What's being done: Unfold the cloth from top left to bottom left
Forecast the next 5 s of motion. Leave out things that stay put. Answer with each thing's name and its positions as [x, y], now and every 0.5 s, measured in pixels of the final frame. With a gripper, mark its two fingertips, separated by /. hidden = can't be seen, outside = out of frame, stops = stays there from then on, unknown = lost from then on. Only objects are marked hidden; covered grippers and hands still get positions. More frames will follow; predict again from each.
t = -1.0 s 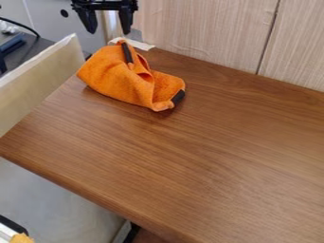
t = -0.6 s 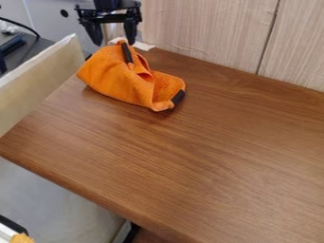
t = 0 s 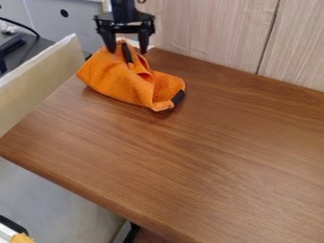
orange cloth with black tabs: [130, 78] [130, 79] [131, 80] [131, 80] [130, 81] [130, 90] [124, 98] [120, 104] [115, 108] [110, 111] [109, 112]
black robot gripper: [112, 52]/[143, 53] [122, 59]/[147, 60] [128, 62]/[137, 63] [128, 62]/[136, 63] [120, 51]/[129, 52] [99, 63]/[108, 65] [66, 110]/[76, 111] [56, 143]/[68, 144] [46, 145]/[71, 144] [37, 125]/[78, 123] [31, 106]/[73, 107]

